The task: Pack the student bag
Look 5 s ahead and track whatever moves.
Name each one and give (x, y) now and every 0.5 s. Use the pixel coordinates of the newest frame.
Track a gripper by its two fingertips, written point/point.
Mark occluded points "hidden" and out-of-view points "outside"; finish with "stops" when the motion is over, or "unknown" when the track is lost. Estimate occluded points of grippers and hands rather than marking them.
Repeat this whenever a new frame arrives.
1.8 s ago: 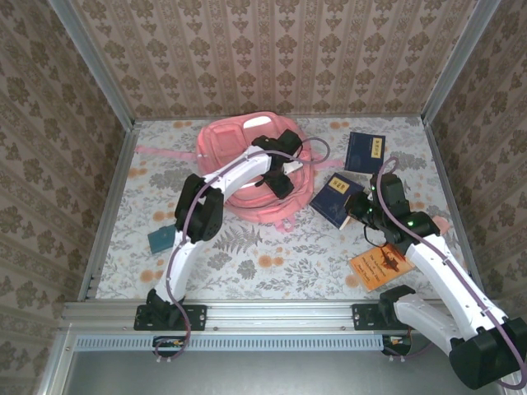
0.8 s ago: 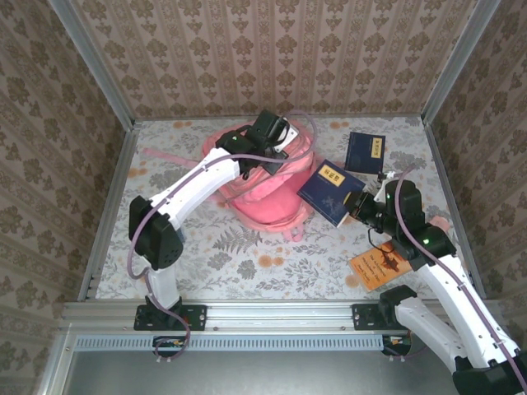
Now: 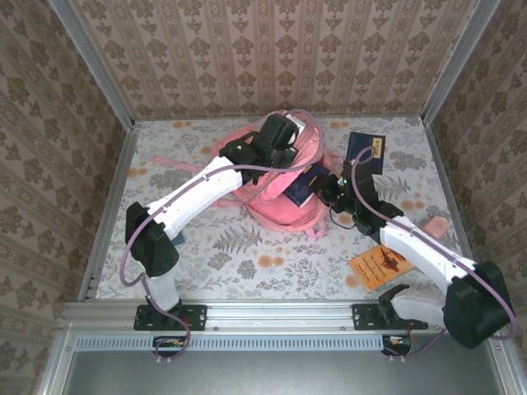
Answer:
pink backpack: (273, 172) (272, 178) (268, 181) (255, 182) (240, 181) (233, 182) stops
navy book with long yellow label: (365, 153) (365, 153) (365, 153) (365, 153) (365, 153) (365, 153) (364, 155) (361, 160) (324, 209) (320, 215) (320, 216)
robot's left gripper: (282, 146)/(283, 147) (275, 150)/(276, 150) (269, 148)/(269, 148) (260, 149)/(260, 149) (245, 175)/(251, 177) (220, 168)/(249, 174) (212, 180)/(241, 181) (210, 183)/(239, 181) (216, 185)/(244, 183) (232, 189)/(258, 186) (282, 203)/(300, 202)
robot's right gripper: (312, 183)/(314, 184) (290, 168)/(291, 169) (277, 159)/(282, 168) (284, 176)/(285, 178) (311, 184)/(324, 195) (327, 152)/(350, 167) (335, 151)/(355, 165) (331, 160)/(351, 174) (294, 213)/(315, 226) (310, 200)/(332, 208) (328, 213)/(343, 215)

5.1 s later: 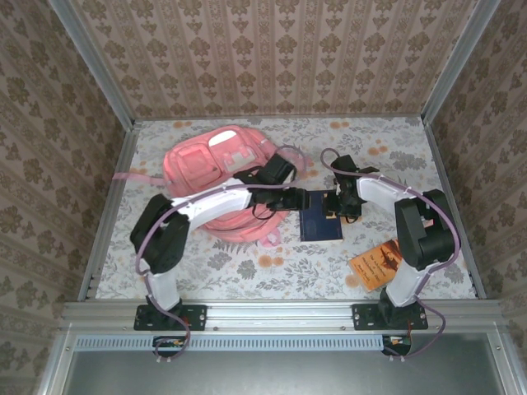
navy book with long yellow label: (320, 216) (320, 216) (319, 216) (318, 216) (318, 216) (319, 216) (325, 216) (323, 210) (283, 193) (245, 193) (245, 192)
robot's left gripper: (288, 205)/(305, 204) (298, 216)/(306, 216) (297, 216)/(301, 216) (297, 216)/(301, 216) (296, 215)/(302, 215) (294, 208)/(303, 208) (291, 202)/(304, 200) (295, 198)/(311, 192) (244, 173)/(259, 164) (204, 195)/(220, 180) (217, 206)/(228, 196)
robot's right gripper: (328, 214)/(343, 216) (328, 215)/(340, 217) (330, 216)/(337, 218) (328, 213)/(331, 214) (331, 212)/(332, 212) (332, 209)/(333, 209) (332, 205)/(332, 205) (326, 194)/(326, 194) (286, 174)/(286, 174) (248, 176)/(254, 177) (260, 188)/(272, 188)

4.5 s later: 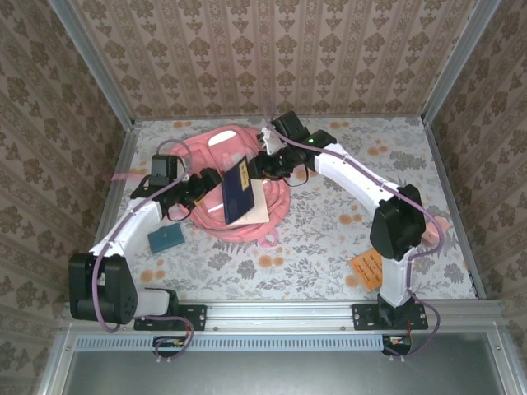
navy book with long yellow label: (245, 193) (245, 192) (246, 191) (246, 191) (248, 175) (250, 160) (251, 144) (280, 153) (309, 162) (333, 170) (333, 174)
robot's left gripper: (204, 195)/(220, 180) (217, 206)/(228, 196) (229, 205)/(237, 196) (234, 188)/(235, 187) (238, 155)/(239, 154) (240, 146)/(240, 145) (241, 147)/(242, 146) (229, 172)/(239, 157) (228, 189)/(255, 189) (250, 197)/(263, 205) (248, 198)/(259, 207)
robot's right gripper: (248, 176)/(255, 177) (260, 188)/(272, 188) (267, 198)/(272, 198) (273, 190)/(288, 194) (264, 180)/(275, 198) (265, 157)/(267, 179) (268, 153)/(266, 165) (277, 165)/(278, 166) (328, 167)/(329, 168) (341, 179)/(342, 181) (341, 181)/(342, 182)

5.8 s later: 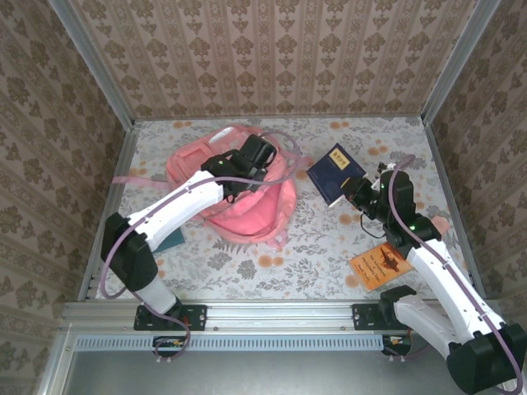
pink backpack: (235, 183) (241, 182) (245, 182) (248, 182) (248, 183) (243, 183) (239, 183) stops
navy book with long yellow label: (337, 174) (314, 184) hidden hidden hidden hidden hidden hidden hidden hidden hidden
orange paperback book: (382, 264) (382, 264) (382, 264) (382, 264) (382, 264) (382, 264) (382, 264) (382, 264) (369, 255) (337, 233) (337, 233)
robot's left gripper: (248, 167)/(249, 167) (255, 151)/(255, 151) (257, 150)/(257, 150) (259, 150)/(259, 150) (257, 148)/(257, 148) (256, 150)/(256, 150) (254, 175)/(258, 177) (234, 172)/(261, 177) (230, 172)/(259, 176) (244, 180)/(272, 181) (296, 197)/(314, 200)
robot's right gripper: (344, 184)/(346, 185) (325, 190)/(326, 191) (294, 195)/(295, 196) (267, 178)/(268, 179) (248, 169)/(255, 180) (269, 186)/(274, 194) (319, 202)/(340, 215) (367, 229)/(392, 247) (351, 228)/(374, 245) (316, 212)/(336, 223) (341, 224)/(363, 235)

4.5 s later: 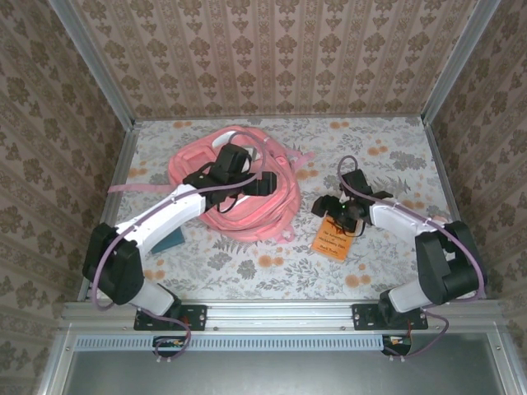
orange paperback book: (337, 233) (337, 233) (337, 233) (335, 233) (333, 231) (330, 227) (314, 208) (299, 189) (286, 174) (277, 160) (273, 153)
robot's left gripper: (243, 180)/(271, 181) (295, 197)/(313, 199) (317, 219)/(326, 221) (318, 227)/(325, 228) (318, 227)/(324, 228) (312, 218)/(325, 221) (272, 183)/(296, 181) (277, 186)/(293, 178) (285, 180)/(289, 177) (272, 163)/(275, 161) (267, 152)/(269, 149)
robot's right gripper: (316, 212)/(336, 223) (341, 224)/(363, 235) (343, 230)/(358, 238) (343, 233)/(352, 238) (346, 229)/(349, 231) (347, 226)/(347, 226) (334, 198)/(334, 198) (313, 183)/(313, 183) (307, 179)/(310, 182) (302, 180)/(313, 197) (286, 169)/(290, 190)

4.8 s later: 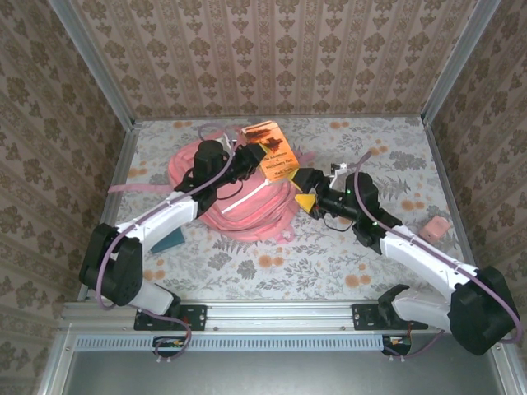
pink backpack: (236, 183) (236, 183) (236, 183) (236, 183) (236, 183) (236, 183) (236, 183) (241, 183) (243, 183) (246, 183) (249, 184)
orange paperback book: (271, 151) (276, 154) (281, 158) (306, 158) (336, 161) (343, 166) (345, 167) (338, 173) (303, 190) hidden hidden
robot's left gripper: (265, 153)/(267, 150) (269, 153)/(271, 149) (268, 153)/(270, 147) (239, 178)/(255, 162) (238, 186)/(261, 190) (260, 194)/(273, 203) (260, 197)/(266, 202) (253, 170)/(253, 170) (250, 153)/(250, 153) (257, 156)/(257, 156) (255, 153)/(255, 153)
robot's right gripper: (289, 177)/(296, 196) (282, 159)/(283, 182) (286, 161)/(286, 167) (302, 169)/(304, 173) (342, 168)/(345, 172) (346, 175)/(349, 178) (346, 174)/(349, 178) (345, 180)/(348, 183) (316, 194)/(319, 197) (283, 192)/(286, 195) (257, 181)/(260, 184)

